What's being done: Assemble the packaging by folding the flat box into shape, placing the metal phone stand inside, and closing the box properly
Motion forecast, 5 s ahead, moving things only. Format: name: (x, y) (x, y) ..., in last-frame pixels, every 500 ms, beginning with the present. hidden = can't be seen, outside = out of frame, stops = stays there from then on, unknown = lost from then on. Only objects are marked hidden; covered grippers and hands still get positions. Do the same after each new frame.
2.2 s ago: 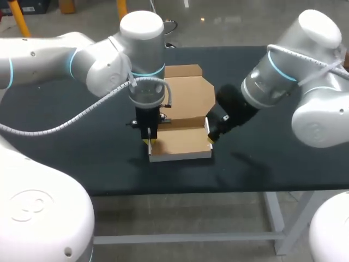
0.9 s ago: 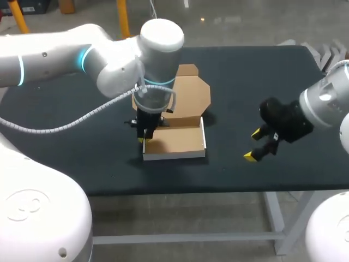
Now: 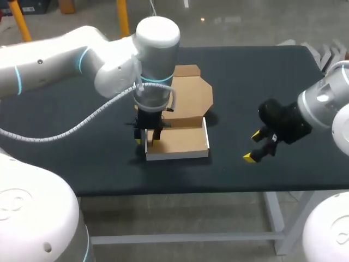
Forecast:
robot's left gripper: (146, 140) (147, 135) (133, 133) (109, 135) (96, 139) (87, 138) (81, 133) (79, 135) (76, 136) (74, 133) (73, 126)
robot's right gripper: (253, 147) (253, 146) (257, 144) (261, 143) (276, 141) (287, 136) (294, 133) (298, 130) stops

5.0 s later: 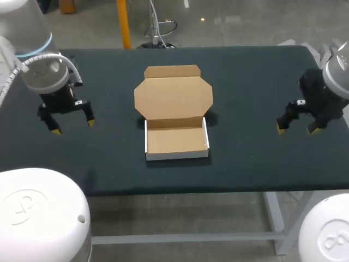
robot's left gripper: (73, 126) (76, 123) (75, 121) (74, 114) (72, 105) (70, 95) (69, 90) (68, 83) (66, 76) (65, 75) (65, 74)

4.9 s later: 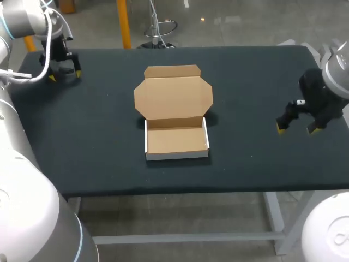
gray metal phone stand: (67, 65) (67, 65) (67, 65) (67, 65) (67, 65) (65, 66) (64, 67) (62, 67) (61, 67) (59, 66) (60, 72)
robot's left gripper: (65, 74) (65, 72) (64, 69) (65, 67) (66, 66) (66, 65) (65, 65) (62, 66) (59, 64) (59, 67) (64, 74)
robot's right gripper: (298, 129) (298, 129) (298, 129) (298, 129) (298, 129) (298, 129) (298, 129) (298, 129) (296, 127) (288, 130) (284, 134)

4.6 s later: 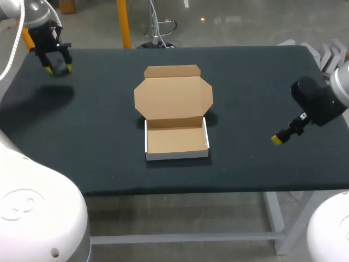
gray metal phone stand: (58, 66) (60, 73) (62, 81) (71, 87) (84, 93) (95, 96) (103, 97) (119, 103) (141, 112) (163, 121) (171, 128)
robot's left gripper: (60, 67) (64, 76) (62, 82) (68, 86) (81, 91) (92, 96) (98, 97) (114, 102) (139, 113) (160, 120) (169, 127)
robot's right gripper: (286, 132) (282, 135) (281, 137) (276, 137) (269, 140) (262, 140) (258, 144) stops

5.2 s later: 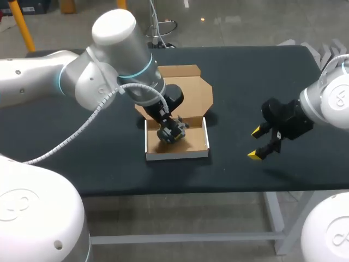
cardboard mailer box: (174, 113) (174, 113) (174, 113) (174, 113) (174, 113) (174, 113) (174, 113) (174, 113) (174, 115) (175, 120) (176, 124)
gray metal phone stand: (172, 131) (174, 136) (174, 138) (174, 138) (174, 138) (174, 138) (174, 138) (174, 138) (175, 141) (175, 145) (176, 149)
robot's left gripper: (170, 129) (172, 134) (174, 134) (176, 132) (178, 131) (177, 131) (182, 135) (182, 138) (177, 146) (180, 153) (181, 163)

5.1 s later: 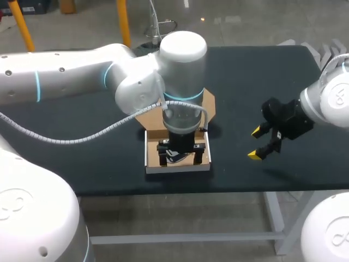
robot's left gripper: (180, 165) (181, 165) (178, 150) (158, 130) (144, 122) (145, 117) (131, 111) (124, 109) (131, 106) (141, 106) (148, 108)
robot's right gripper: (255, 144) (255, 144) (255, 144) (255, 144) (255, 144) (256, 144) (252, 134) (247, 122) (239, 113) (236, 106) (232, 102)

